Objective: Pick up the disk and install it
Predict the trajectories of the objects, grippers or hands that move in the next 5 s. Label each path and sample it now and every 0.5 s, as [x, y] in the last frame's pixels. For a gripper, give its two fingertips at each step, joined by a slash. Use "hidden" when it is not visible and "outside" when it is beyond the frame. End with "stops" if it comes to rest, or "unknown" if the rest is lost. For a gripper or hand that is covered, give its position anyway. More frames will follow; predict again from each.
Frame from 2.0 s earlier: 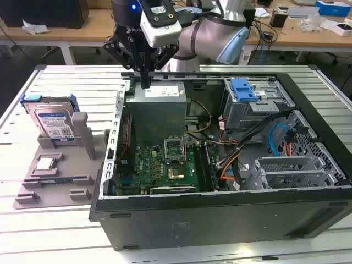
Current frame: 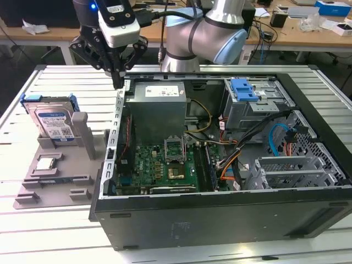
black robot gripper: [116, 89]/[120, 88] [113, 89]/[117, 88] [109, 89]/[113, 88] [105, 89]/[109, 89] [102, 89]/[107, 89] [100, 89]/[104, 89] [98, 89]/[102, 89] [96, 89]/[100, 89] [93, 89]/[97, 89] [89, 89]/[93, 89] [85, 89]/[89, 89]

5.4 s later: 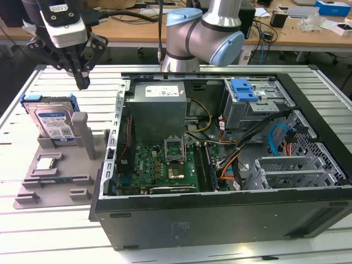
black robot gripper: [81, 89]/[86, 89] [78, 89]/[82, 89] [75, 89]/[79, 89] [71, 90]/[75, 89] [68, 90]/[72, 89] [65, 90]/[70, 89] [63, 90]/[67, 89] [60, 90]/[65, 89] [58, 90]/[62, 89] [54, 90]/[59, 89] [50, 90]/[54, 89]

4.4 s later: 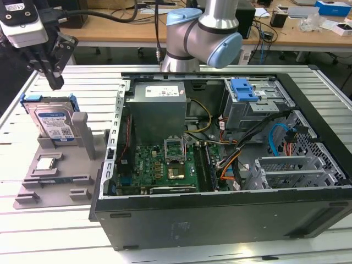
black robot gripper: [55, 90]/[59, 89] [51, 90]/[55, 89] [45, 90]/[50, 89] [38, 90]/[42, 89] [30, 90]/[34, 89] [24, 90]/[29, 89] [20, 90]/[25, 89] [14, 90]/[19, 89] [8, 91]/[12, 90] outside outside

